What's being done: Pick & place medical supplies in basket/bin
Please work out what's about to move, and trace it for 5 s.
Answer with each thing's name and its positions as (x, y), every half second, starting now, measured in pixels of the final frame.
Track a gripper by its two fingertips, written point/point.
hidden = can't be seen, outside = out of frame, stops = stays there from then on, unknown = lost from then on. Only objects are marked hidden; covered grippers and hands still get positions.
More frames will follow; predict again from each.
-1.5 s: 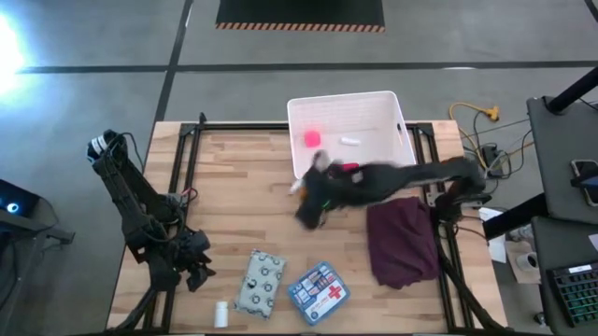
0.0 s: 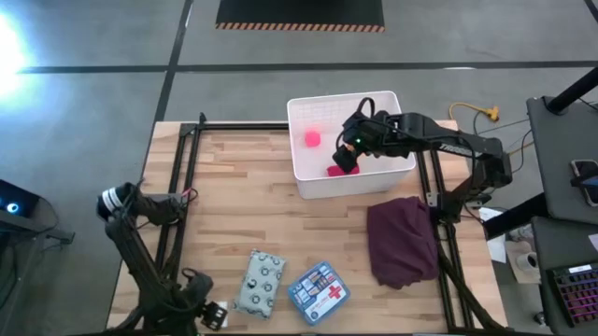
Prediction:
white pill bottle: (221, 315) (219, 294) (216, 273) (213, 253) (257, 171) (304, 131) (331, 141) (337, 156) stops
robot's left gripper: (200, 307)/(212, 313) (208, 310)/(223, 316) (212, 312)/(224, 317) (209, 257)/(217, 260) (265, 159)/(271, 165) (304, 129)/(307, 135) (314, 127)/(319, 142) (254, 180)/(261, 191) (224, 252)/(231, 258) (234, 271)/(240, 281) (240, 274)/(243, 285)
robot's right gripper: (340, 149)/(357, 133) (345, 153)/(362, 136) (345, 152)/(362, 135) (352, 148)/(371, 132) (378, 166)/(396, 151) (372, 181)/(391, 167) (369, 189)/(388, 174) (371, 200)/(388, 183) (340, 244)/(350, 225) (295, 283)/(303, 268) (270, 295)/(279, 284)

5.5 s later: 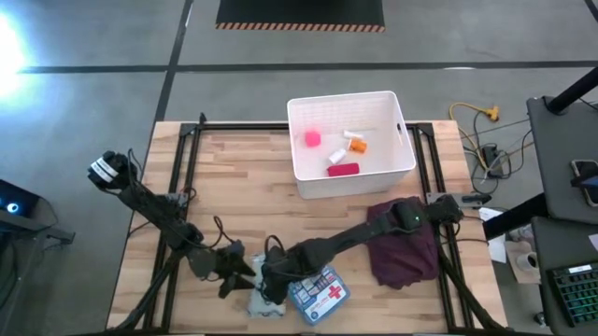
white pill bottle: (337, 156) (337, 156) (337, 156) (337, 156) (337, 156) (337, 156) hidden hidden hidden (342, 136) (342, 136)
grey patterned tissue pack: (267, 286) (263, 281) (259, 277) (255, 273) (262, 272) (269, 270) (302, 206) (329, 140) (315, 142) stops
red bandage roll: (343, 170) (343, 170) (343, 170) (343, 170) (343, 170) (343, 170) (343, 170) (342, 163) (340, 150) stops
robot's left gripper: (255, 277)/(254, 287) (232, 283)/(234, 293) (235, 275)/(237, 285) (244, 267)/(247, 276) (252, 272)/(253, 281) (253, 270)/(254, 280) (236, 255)/(237, 265) (238, 249)/(239, 258) (239, 252)/(240, 261) (262, 257)/(263, 267) (288, 275)/(287, 287)
robot's right gripper: (277, 287)/(285, 274) (282, 286)/(289, 273) (265, 283)/(273, 271) (253, 275)/(267, 267) (256, 270)/(271, 263) (264, 271)/(271, 266) (275, 220)/(281, 216) (331, 130)/(344, 125) (325, 170)/(340, 154) (348, 266)/(362, 253) (343, 307)/(358, 299)

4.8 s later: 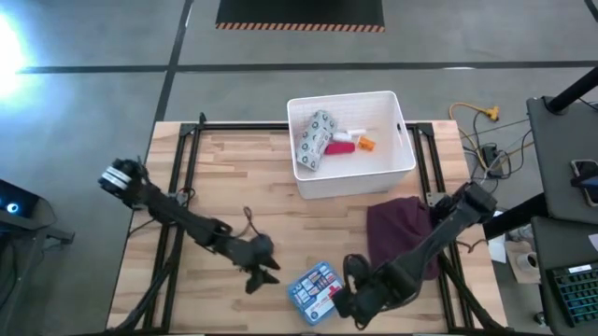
blue first aid kit: (319, 293) (318, 293) (315, 291) (308, 280) (301, 270) (300, 269) (298, 268) (298, 268) (300, 269) (326, 192) (347, 143)
robot's left gripper: (279, 269)/(278, 280) (292, 270)/(291, 282) (293, 274)/(294, 285) (290, 274)/(291, 285) (289, 274)/(290, 285) (288, 272)/(288, 283) (286, 273)/(286, 285) (275, 271)/(275, 284) (268, 265)/(267, 277) (257, 257)/(258, 268) (261, 251)/(263, 261)
robot's right gripper: (346, 297)/(361, 287) (340, 325)/(354, 316) (326, 320)/(338, 311) (317, 304)/(328, 295) (299, 277)/(311, 269) (292, 273)/(302, 265) (307, 260)/(323, 259) (292, 262)/(312, 261) (289, 272)/(308, 267) (302, 222)/(311, 221) (347, 132)/(356, 133)

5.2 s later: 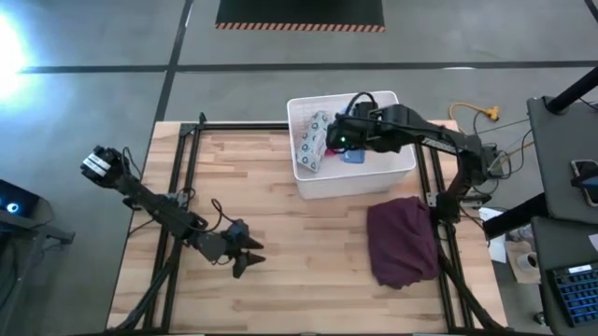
blue first aid kit: (352, 136) (342, 152) (335, 162) (336, 163) stops
robot's left gripper: (263, 249)/(265, 260) (268, 251)/(270, 261) (278, 245)/(279, 254) (298, 217)/(296, 228) (289, 202)/(287, 212) (266, 191)/(259, 203) (238, 192)/(231, 204) (230, 186)/(225, 197) (237, 194)/(234, 204) (242, 201)/(241, 211) (237, 191)/(235, 201)
robot's right gripper: (349, 134)/(359, 134) (349, 116)/(370, 113) (319, 142)/(335, 130) (388, 164)/(400, 150) (399, 205)/(401, 191) (386, 207)/(381, 193) (397, 202)/(391, 189) (393, 206)/(387, 192) (385, 213)/(381, 199) (382, 216)/(378, 202) (380, 205)/(377, 193)

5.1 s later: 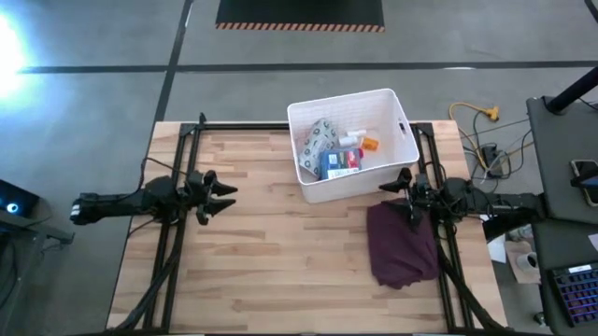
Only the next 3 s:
robot's left gripper: (237, 192)/(235, 201) (237, 194)/(235, 204) (238, 196)/(236, 206) (241, 199)/(240, 209) (243, 202)/(242, 212) stops

